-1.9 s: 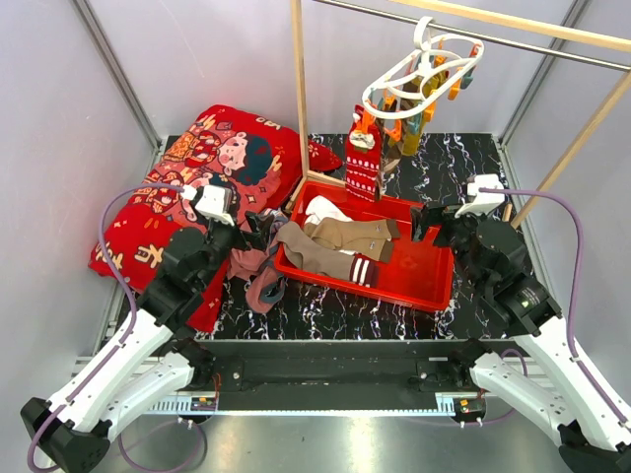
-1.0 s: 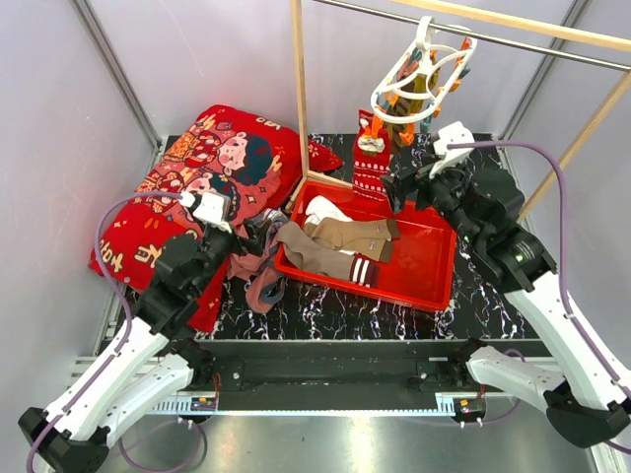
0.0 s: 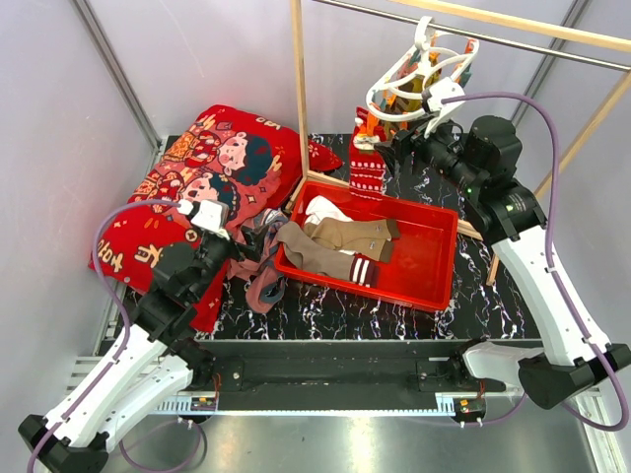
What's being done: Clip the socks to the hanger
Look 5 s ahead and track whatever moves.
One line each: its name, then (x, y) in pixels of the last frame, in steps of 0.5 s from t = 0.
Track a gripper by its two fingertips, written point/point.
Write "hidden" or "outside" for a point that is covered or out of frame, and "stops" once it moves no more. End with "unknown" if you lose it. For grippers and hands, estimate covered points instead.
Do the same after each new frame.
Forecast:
red Christmas sock: (367, 158) (355, 153) (347, 146) (350, 149) (353, 151) (356, 153) (354, 152) (351, 150) (350, 149) stops
robot's left gripper: (232, 211)/(267, 224) (233, 212)/(268, 224) (234, 212)/(269, 225) (236, 212)/(270, 225) (236, 213)/(270, 225) (236, 213)/(270, 225) (236, 213)/(270, 226) (237, 213)/(271, 226) (250, 209)/(283, 224) (269, 196)/(301, 213) (281, 186)/(314, 206)
robot's right gripper: (377, 144)/(405, 124) (375, 135)/(401, 120) (371, 131)/(399, 117) (373, 132)/(403, 118) (370, 140)/(397, 122) (364, 139)/(389, 124) (370, 125)/(389, 114) (375, 123)/(383, 120) (367, 121)/(385, 114) (369, 111)/(385, 104) (371, 112)/(384, 108)

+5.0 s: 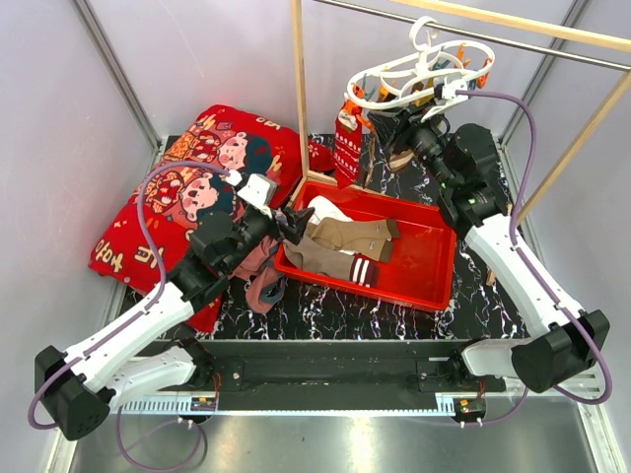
red Christmas sock: (347, 147) (351, 149) (352, 151) (351, 149) (352, 150) (351, 150) (352, 154) (356, 158) (358, 155) stops
robot's left gripper: (281, 187)/(313, 207) (316, 158)/(346, 182) (363, 134)/(384, 159) (374, 134)/(393, 153) (367, 119)/(387, 137) (370, 121)/(378, 128) (377, 128)/(380, 131) (380, 133)/(382, 136) (383, 141)/(386, 144) (372, 147)/(388, 163) (346, 193)/(360, 217)
robot's right gripper: (371, 112)/(384, 108) (374, 114)/(388, 110) (376, 124)/(391, 118) (376, 124)/(391, 119) (378, 124)/(393, 118) (377, 126)/(392, 119) (370, 131)/(387, 121) (366, 130)/(387, 119) (366, 129)/(379, 123) (376, 122)/(379, 121) (376, 123)/(379, 122)

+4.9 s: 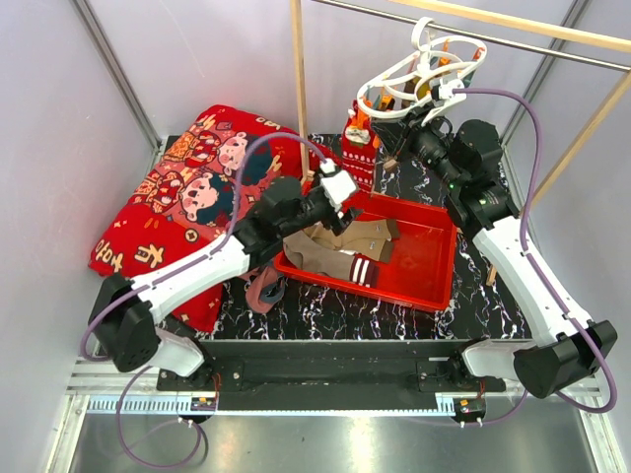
brown sock: (355, 232) (355, 232) (355, 232) (355, 232) (352, 234) (347, 228) (343, 216) (349, 203) (358, 195) stops
robot's left gripper: (347, 184)/(363, 209) (361, 215)/(371, 232) (380, 215)/(391, 228) (383, 226)/(391, 234) (383, 246)/(383, 246) (379, 229)/(379, 229) (361, 192)/(361, 192) (358, 170)/(358, 170) (363, 159)/(363, 159) (367, 155)/(367, 155) (370, 150)/(370, 150)

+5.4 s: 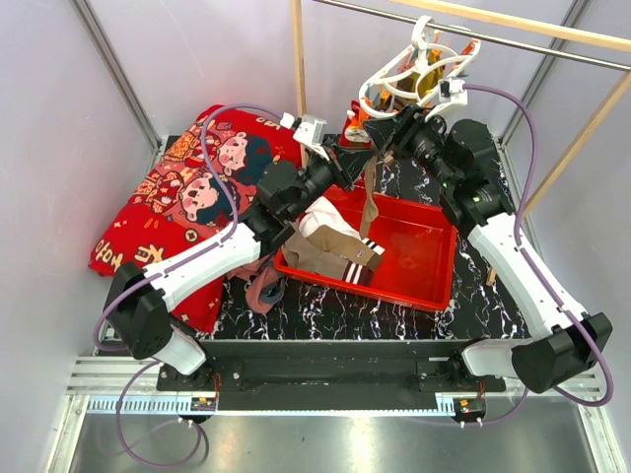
brown sock: (369, 197) (360, 193) (358, 191) (352, 189) (352, 189) (350, 189) (356, 182) (364, 169) (364, 165) (362, 172) (359, 174)
red Christmas sock: (357, 153) (360, 155) (354, 151) (353, 151) (352, 150) (349, 148) (346, 147) stops
robot's left gripper: (371, 150)/(371, 150) (368, 147)/(368, 147) (361, 147)/(361, 147) (358, 147)/(358, 147) (356, 147)/(356, 147) (356, 148)/(356, 148) (347, 144)/(351, 146) (336, 153)/(359, 174) (362, 230)/(373, 256) (368, 236)/(377, 256) (365, 255)/(370, 268)
robot's right gripper: (366, 122)/(382, 123) (378, 130)/(406, 125) (389, 133)/(421, 126) (379, 133)/(403, 121) (377, 125)/(393, 114) (381, 118)/(389, 113) (384, 114)/(385, 113) stops

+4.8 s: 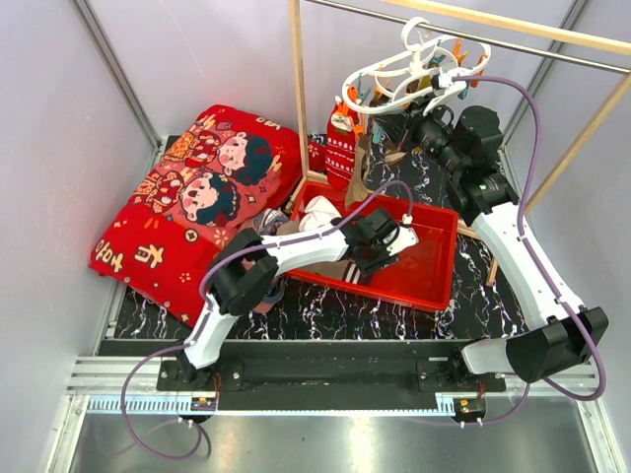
brown sock: (343, 246) (345, 244) (352, 233) (364, 217) (369, 201) (360, 191) (369, 189) (369, 189) (372, 192) (368, 187) (363, 183)
robot's left gripper: (364, 252)/(371, 268) (368, 261)/(368, 261) (370, 211)/(370, 211) (365, 194)/(365, 194) (368, 167)/(368, 167) (368, 153)/(368, 153) (371, 150)/(371, 150) (376, 148)/(376, 148) (381, 148)/(381, 148) (379, 147)/(379, 147) (370, 144)/(370, 144)
robot's right gripper: (380, 116)/(380, 115) (380, 116)/(381, 115) (381, 115)/(382, 115) (382, 116)/(383, 115) (383, 116)/(383, 116) (383, 115)/(384, 115) (384, 116)/(384, 115) (383, 115)/(384, 115) (383, 115)/(384, 115) (371, 125)/(392, 123) (387, 130)/(416, 122)

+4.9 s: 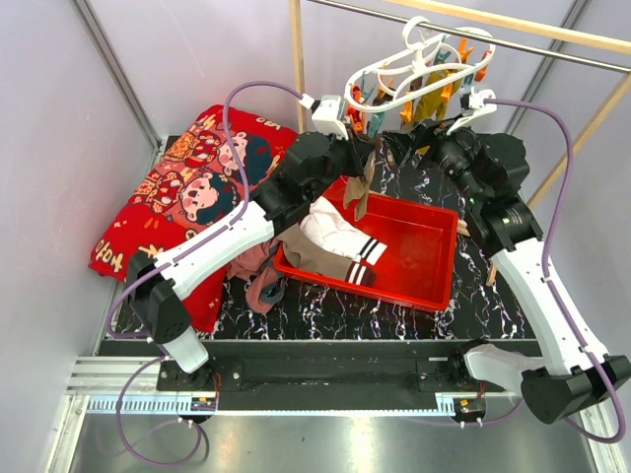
white clip hanger: (420, 71) (417, 72) (415, 72) stops
brown sock: (357, 174) (352, 171) (348, 171) (350, 171) (347, 168) (345, 161) (336, 165) (338, 165) (338, 165) (341, 166) (346, 168)
brown sock: (365, 183) (355, 179) (351, 178) (352, 178) (354, 174) (359, 167) (355, 169) (353, 165) (354, 166) (359, 167) (369, 166)
red Christmas sock: (346, 145) (342, 143) (340, 142) (340, 142) (336, 141) (333, 139) (328, 138) (337, 137) (338, 139) (341, 141) (347, 142)
robot's left gripper: (370, 145)/(370, 145) (357, 139)/(357, 139) (355, 139)/(355, 139) (355, 141)/(355, 141) (350, 139)/(350, 139) (340, 130)/(355, 135) (313, 144)/(342, 162) (343, 204)/(362, 231) (366, 238)/(376, 256) (366, 249)/(373, 264) (369, 258)/(371, 262)
robot's right gripper: (386, 130)/(414, 123) (381, 136)/(410, 124) (379, 127)/(402, 112) (382, 113)/(402, 99) (390, 106)/(394, 104) (391, 107)/(395, 105) (375, 108)/(379, 107) (380, 106)/(384, 105) stops

